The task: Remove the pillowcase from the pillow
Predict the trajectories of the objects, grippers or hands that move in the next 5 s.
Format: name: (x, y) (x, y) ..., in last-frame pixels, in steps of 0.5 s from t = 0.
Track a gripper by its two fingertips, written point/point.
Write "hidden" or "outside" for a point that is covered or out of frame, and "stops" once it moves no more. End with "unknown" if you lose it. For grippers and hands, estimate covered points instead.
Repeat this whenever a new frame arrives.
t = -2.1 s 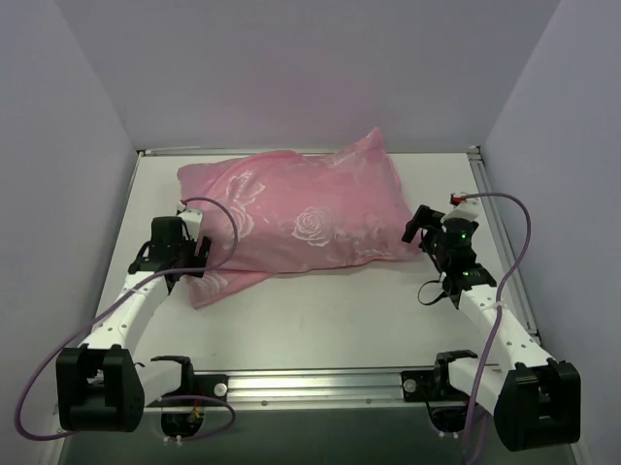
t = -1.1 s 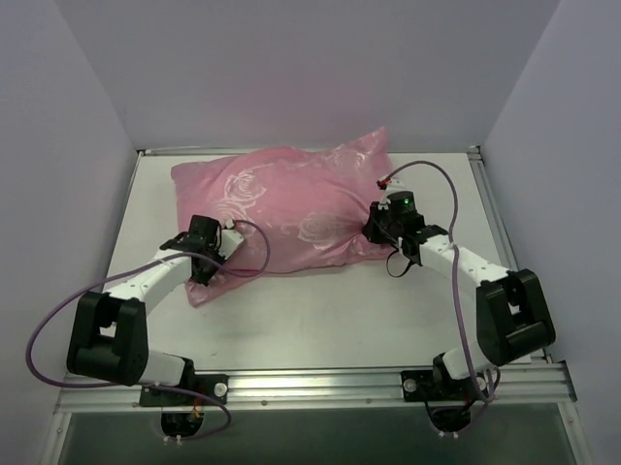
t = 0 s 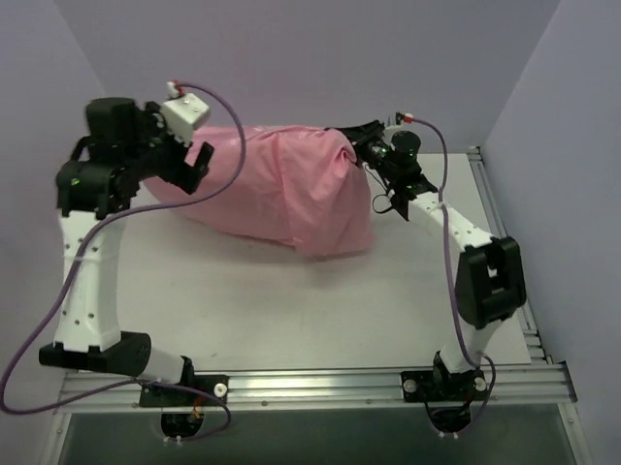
pink pillowcase: (274, 184) (272, 181) (265, 187) (263, 186) (261, 187) (260, 190) (257, 192) (250, 193) (237, 195) stops
white pillow: hidden hidden hidden hidden hidden (262, 190) (259, 191) (253, 192) (241, 193) (236, 195) (233, 194)
robot's left gripper: (176, 144)/(208, 169) (228, 183)/(250, 205) (259, 194)/(265, 199) (267, 199)/(267, 199) (243, 195)/(243, 195) (234, 182)/(255, 192) (319, 202)/(326, 211) (294, 187)/(294, 187) (231, 180)/(236, 183) (305, 172)/(315, 188) (299, 207)/(311, 232)
robot's right gripper: (322, 130)/(322, 133) (357, 173)/(360, 191) (374, 139)/(408, 154) (318, 185)/(329, 187) (372, 200)/(374, 201) (358, 213)/(360, 214) (357, 218)/(359, 219) (365, 225)/(367, 226) (336, 232)/(338, 233) stops

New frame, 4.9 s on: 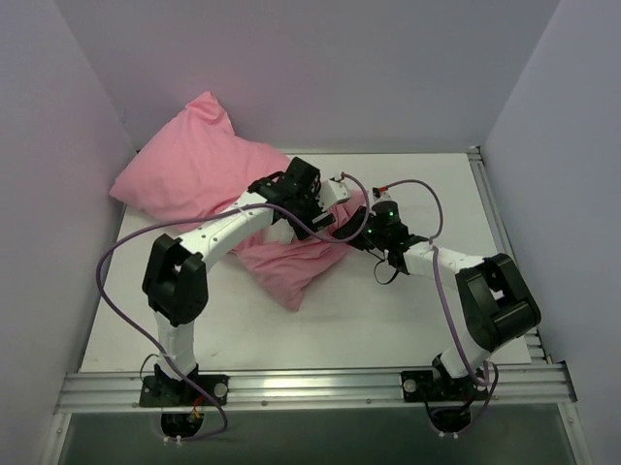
robot's left gripper: (299, 208)/(311, 232) (299, 214)/(299, 214) (275, 229)/(275, 229) (276, 228)/(276, 228) (277, 227)/(277, 227) (277, 226)/(277, 226) (276, 226)/(276, 226) (261, 194)/(261, 194) (279, 179)/(279, 179) (289, 184)/(289, 184) (288, 188)/(288, 188)
robot's right gripper: (333, 234)/(335, 235) (342, 226)/(343, 227) (377, 196)/(378, 197) (328, 172)/(356, 177) (308, 207)/(328, 210) (323, 212)/(338, 215) (332, 219)/(334, 220) (327, 220)/(329, 221) (348, 194)/(371, 204) (324, 179)/(349, 192) (306, 185)/(325, 193)

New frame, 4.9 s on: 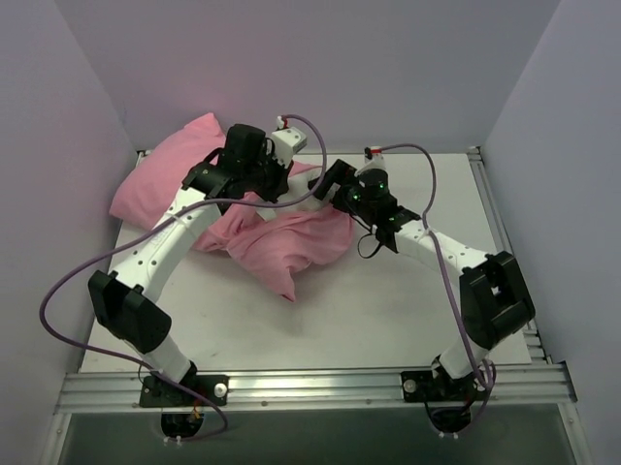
pink pillowcase: (230, 202) (222, 200) (217, 199) (213, 199) (214, 201) (219, 205) (220, 205) (220, 204) (219, 203) (216, 201) (215, 200)
white pillow: (232, 196) (223, 193) (218, 193) (216, 193) (217, 194) (219, 198) (220, 198) (220, 198) (219, 197) stops
robot's left gripper: (288, 188)/(288, 188) (286, 178)/(302, 198) (290, 228)/(298, 252) (294, 254)/(294, 254) (288, 279)/(286, 305) (287, 201)/(298, 234) (285, 200)/(296, 222) (282, 192)/(294, 212) (290, 211)/(290, 211) (278, 194)/(278, 194) (279, 189)/(279, 189)
robot's right gripper: (307, 185)/(328, 195) (303, 185)/(306, 186) (296, 174)/(299, 175) (296, 179)/(299, 181) (296, 185)/(299, 187) (297, 187)/(301, 188) (298, 185)/(301, 186) (298, 186)/(301, 187) (300, 190)/(304, 191) (318, 179)/(332, 184) (300, 200)/(306, 202)

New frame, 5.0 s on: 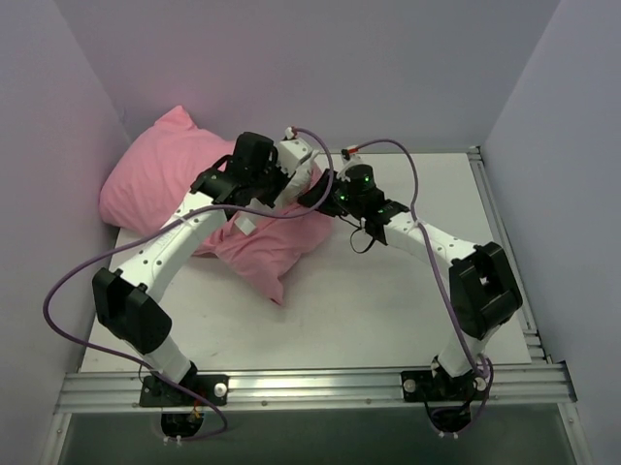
pink pillowcase: (215, 200) (214, 192) (216, 189) (209, 191) (207, 189) (203, 187) (199, 189) (198, 191) (199, 192) (197, 191) (195, 189)
white pillow: (216, 193) (218, 183) (224, 175) (218, 177) (217, 176) (215, 175) (213, 177) (211, 177) stops
robot's left gripper: (279, 189)/(279, 189) (262, 162)/(262, 162) (247, 143)/(247, 143) (262, 134)/(262, 134) (264, 134)/(264, 134) (272, 136)/(272, 136) (250, 107)/(250, 107) (252, 119)/(252, 119) (271, 132)/(271, 132) (271, 135)/(271, 135) (271, 140)/(271, 140)
robot's right gripper: (300, 200)/(306, 202) (310, 198)/(311, 199) (290, 191)/(293, 192) (295, 185)/(318, 182) (260, 193)/(279, 188) (280, 197)/(283, 196) (294, 265)/(296, 264) (298, 237)/(322, 233) (249, 193)/(283, 184) (249, 195)/(284, 188) (252, 195)/(278, 189)

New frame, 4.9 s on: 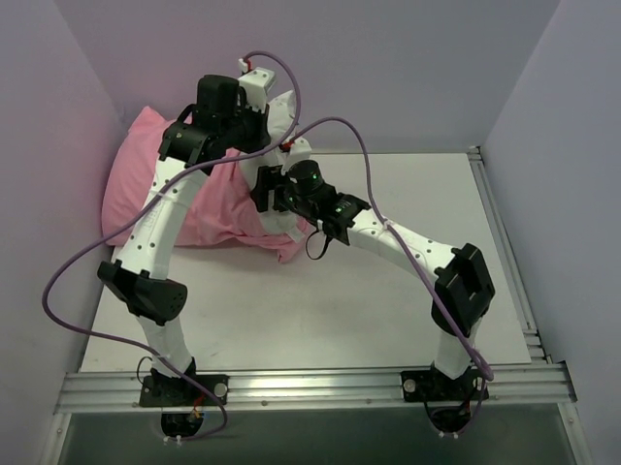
pink pillowcase: (194, 188) (200, 196) (211, 200) (208, 196) (217, 195) (225, 196) (237, 196) (244, 196) (241, 196) (252, 204) (272, 220)
white pillow: (208, 179) (213, 191) (221, 195) (218, 193) (245, 186) (259, 188) (272, 190) (280, 193) (275, 193) (293, 196) (326, 210)
robot's left gripper: (271, 140)/(271, 140) (270, 139)/(289, 148) (205, 182)/(234, 197) (228, 208)/(228, 208) (188, 197)/(188, 197) (182, 188)/(205, 193) (130, 232)/(157, 230) (147, 241)/(165, 240) (164, 244)/(164, 244) (147, 241)/(147, 241) (129, 233)/(129, 233)
robot's right gripper: (253, 194)/(278, 188) (267, 204)/(270, 203) (268, 204)/(272, 204) (268, 204)/(272, 204) (288, 187)/(291, 187) (318, 188)/(321, 188) (355, 186)/(359, 187) (336, 201)/(360, 205) (334, 204)/(337, 204) (356, 182)/(359, 182) (423, 169)/(425, 170)

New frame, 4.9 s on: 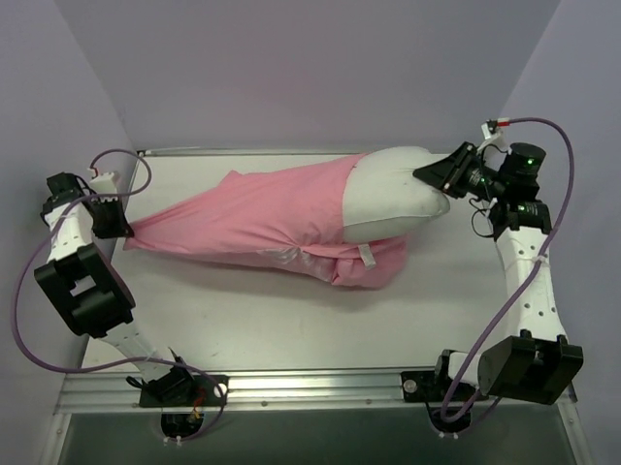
pink pillowcase: (281, 219) (215, 230) (203, 233) (197, 238) (193, 238) (192, 227) (202, 222) (212, 230) (226, 244) (225, 247) (227, 235)
white pillow: (336, 206) (262, 235) (244, 244) (236, 249) (234, 250) (237, 245) (252, 240) (271, 243) (293, 253) (290, 258) (283, 254)
robot's left gripper: (131, 234)/(131, 234) (88, 229)/(88, 229) (111, 206)/(124, 208) (201, 154)/(226, 173) (270, 199)/(282, 214) (272, 195)/(272, 195) (268, 186)/(268, 186) (251, 180)/(251, 180) (265, 196)/(265, 196) (266, 197)/(266, 197) (238, 184)/(258, 189)
robot's right gripper: (417, 171)/(419, 172) (472, 129)/(473, 130) (344, 181)/(370, 185) (313, 210)/(339, 213) (318, 210)/(321, 210) (315, 216)/(318, 216) (320, 217)/(323, 216) (356, 209)/(360, 208) (365, 177)/(395, 173) (294, 254)/(326, 237) (310, 247)/(312, 246)

